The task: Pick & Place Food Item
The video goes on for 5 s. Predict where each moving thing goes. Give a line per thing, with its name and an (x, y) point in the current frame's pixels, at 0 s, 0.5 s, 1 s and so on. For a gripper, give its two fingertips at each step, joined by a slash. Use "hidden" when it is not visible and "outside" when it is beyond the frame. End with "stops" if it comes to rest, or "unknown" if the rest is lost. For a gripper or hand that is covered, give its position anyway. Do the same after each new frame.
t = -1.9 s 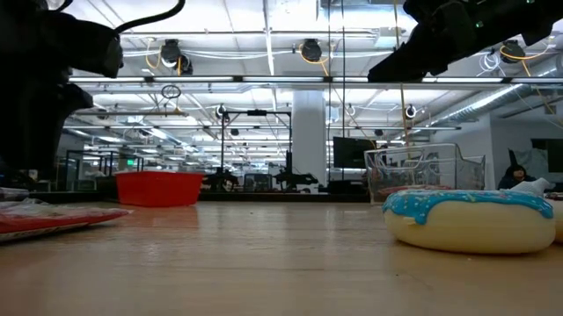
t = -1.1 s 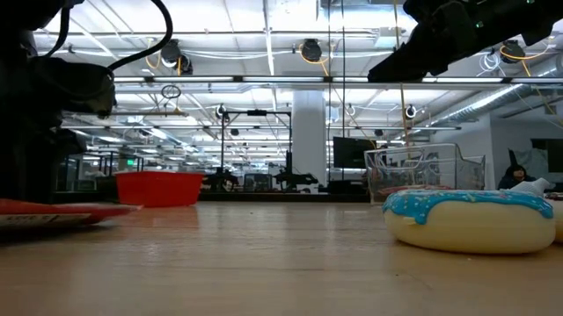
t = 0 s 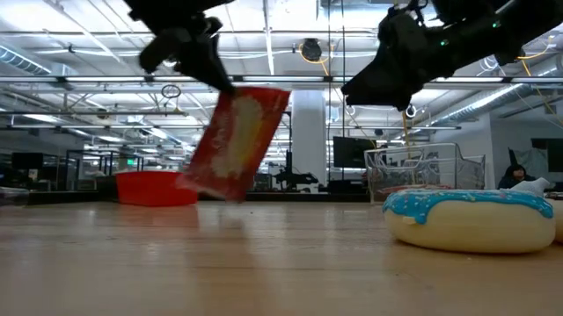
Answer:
red popcorn packet: (236, 144) (261, 157) (270, 166) (276, 162) (274, 162) (270, 159) stops
robot's left gripper: (235, 91)/(235, 91) (261, 124)/(261, 124) (277, 116)/(277, 116) (277, 115)/(276, 115) (277, 111)/(276, 112) (281, 67)/(284, 72) (247, 19)/(241, 5) (189, 58)/(183, 41) (155, 66)/(150, 47) (151, 92)/(148, 74) (152, 100)/(148, 83)
robot's right gripper: (346, 88)/(349, 96) (321, 82)/(326, 99) (301, 112)/(308, 127) (303, 114)/(306, 126) (303, 119)/(303, 119) stops

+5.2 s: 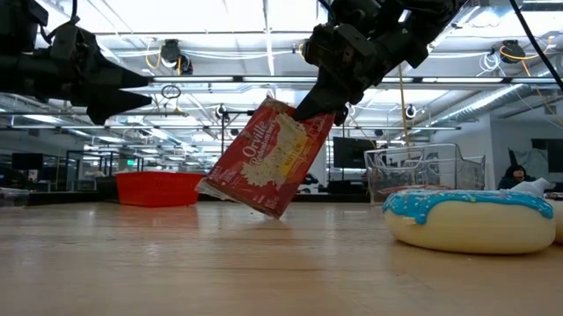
red popcorn packet: (267, 157) (278, 130) (321, 94) (359, 79) (390, 98) (410, 118) (416, 132) (422, 145) (424, 149) (426, 150) (424, 163)
robot's right gripper: (301, 117)/(301, 117) (303, 88)/(303, 88) (336, 28)/(336, 28) (378, 33)/(378, 33) (403, 60)/(403, 60) (426, 80)/(426, 80) (426, 101)/(426, 101) (423, 103)/(423, 103) (423, 103)/(424, 103) (423, 103)/(427, 104) (420, 123)/(426, 122)

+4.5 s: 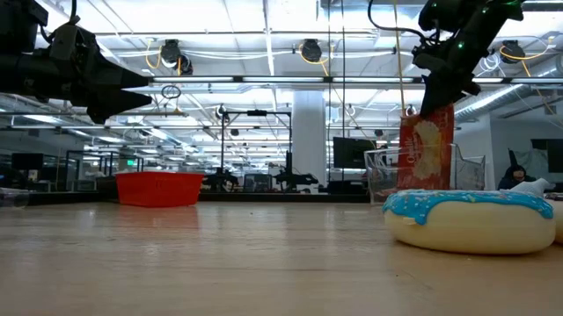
red popcorn packet: (426, 150) (424, 163) (423, 176) (421, 187) stops
white-iced striped donut: hidden hidden hidden hidden hidden hidden hidden hidden (480, 134) (350, 84) (307, 87)
robot's left gripper: (152, 100)/(149, 82) (152, 100)/(149, 83) (152, 100)/(149, 82) (152, 100)/(149, 83) (152, 100)/(149, 83) (152, 100)/(149, 82) (152, 100)/(149, 82) (152, 100)/(149, 82) (153, 87)/(149, 68) (152, 72)/(152, 49) (201, 83)/(206, 66)
robot's right gripper: (423, 103)/(427, 104) (420, 123)/(426, 122) (415, 119)/(420, 117) (398, 92)/(397, 95) (485, 126)/(477, 132) outside/(545, 176) outside outside/(561, 194) (448, 121)/(445, 123) (337, 74)/(337, 75) (312, 87)/(314, 87)

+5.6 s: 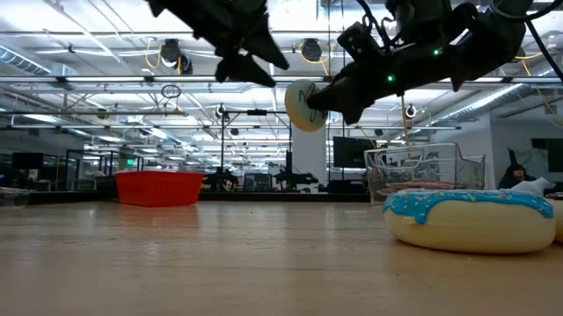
white-iced striped donut: (306, 105) (306, 107) (305, 109) (269, 93) (218, 100) (174, 120) (142, 137) (134, 159) (132, 166) (132, 171) (131, 171)
robot's left gripper: (276, 85)/(288, 68) (295, 104)/(309, 92) (298, 102)/(306, 94) (269, 79)/(270, 78) (217, 92)/(218, 92) (178, 110)/(179, 110) (139, 131)/(140, 132) (136, 150)/(138, 150) (133, 166)/(136, 166) (135, 164)/(138, 165) (131, 162)/(142, 164)

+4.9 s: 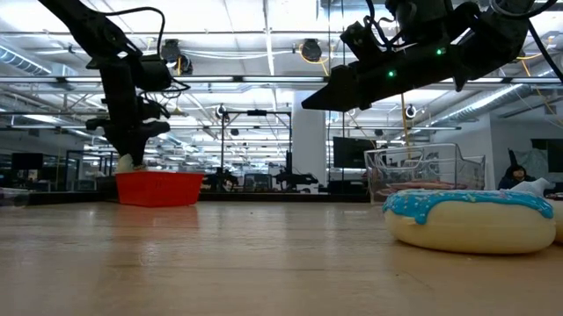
robot's left gripper: (131, 163)/(140, 164) (124, 158)/(139, 163) (121, 153)/(136, 160) (121, 150)/(135, 158) (147, 124)/(161, 126) (206, 80)/(215, 70) (231, 103)/(241, 91) (274, 105)/(284, 86) (283, 91)/(293, 67) stops
robot's right gripper: (309, 103)/(316, 101) (309, 103)/(316, 101) (309, 103)/(316, 101) (309, 103)/(316, 101) (310, 107)/(317, 105) (353, 35)/(347, 48) outside/(478, 30) outside outside outside outside

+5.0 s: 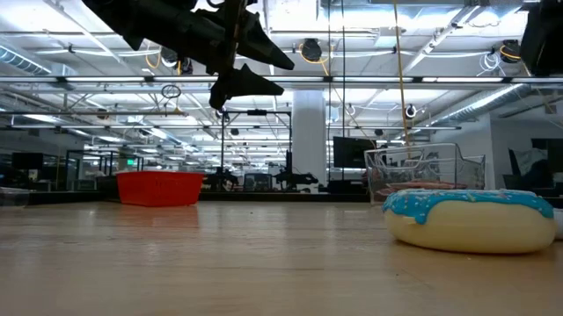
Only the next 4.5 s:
chocolate-iced donut: hidden (404, 97) (362, 79) (338, 78) (331, 85) (293, 82) (243, 97) (210, 118) (178, 138) (145, 159)
robot's left gripper: (283, 90)/(293, 66) (290, 71)/(299, 46) (296, 44)/(305, 21) (324, 61)/(337, 44) (318, 76)/(327, 67) (289, 67)/(291, 65) (242, 85)/(243, 85) (174, 102)/(175, 102) (146, 126)/(147, 126) (148, 150)/(150, 150)
robot's right gripper: outside (421, 94)/(421, 96) (372, 80)/(373, 82) (349, 77)/(350, 77) (342, 79)/(343, 79) (339, 71)/(343, 72) (338, 72)/(344, 75) (338, 76)/(344, 78) stops

